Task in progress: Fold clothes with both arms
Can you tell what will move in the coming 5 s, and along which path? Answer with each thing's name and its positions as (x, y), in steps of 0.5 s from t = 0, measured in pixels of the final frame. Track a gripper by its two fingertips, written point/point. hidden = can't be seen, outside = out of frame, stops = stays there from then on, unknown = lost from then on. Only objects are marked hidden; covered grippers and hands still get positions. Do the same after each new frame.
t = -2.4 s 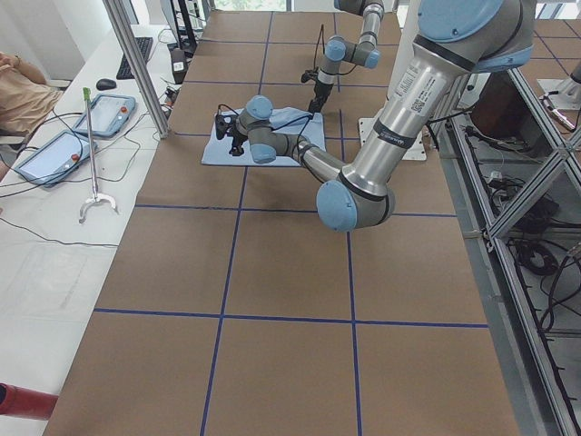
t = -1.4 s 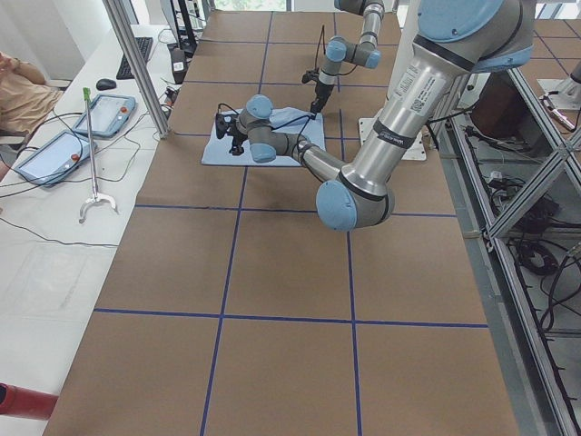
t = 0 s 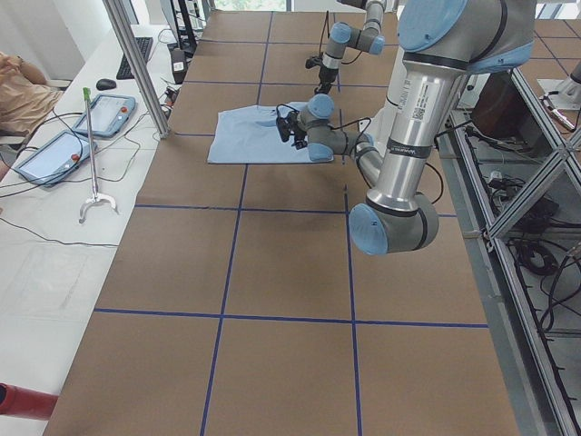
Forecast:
light blue shirt: (271, 135) (271, 135) (271, 135) (271, 135) (272, 135) (278, 132) (284, 129) (285, 128) (278, 132) (270, 135) (266, 136)
robot's left gripper: (308, 149)/(302, 135) (334, 160)/(327, 148) (336, 163)/(329, 152) (334, 162)/(330, 156) (330, 155)/(330, 154) (334, 135)/(334, 134) (342, 106)/(342, 105) (316, 101)/(316, 100) (283, 117)/(283, 116) (248, 138)/(248, 138) (218, 158)/(218, 147)
robot's right gripper: (318, 108)/(319, 108) (318, 108)/(319, 108) (319, 108)/(319, 108) (318, 108)/(319, 108) (318, 108)/(319, 108) (320, 103)/(320, 102) (322, 83)/(322, 83) (306, 77)/(306, 77) (285, 88)/(285, 88) (260, 103)/(260, 103) (228, 100)/(235, 98)

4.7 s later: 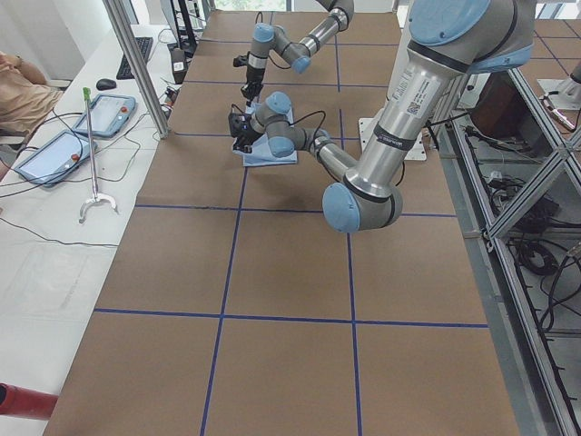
robot's left gripper: (228, 152)/(228, 151) (221, 160)/(221, 141) (223, 172)/(228, 152) (202, 201)/(218, 183) (188, 252)/(209, 229) (204, 284)/(223, 256) (222, 281)/(239, 251) (228, 280)/(245, 251) (225, 283)/(242, 254) (222, 279)/(240, 250) (223, 275)/(241, 247)
robot's right gripper: (242, 108)/(244, 107) (226, 95)/(236, 91) (236, 72)/(243, 67) (248, 31)/(251, 25) (263, 7)/(262, 0) (275, 1)/outside (283, 6)/outside (284, 9)/(284, 2) (282, 10)/(282, 3) stops

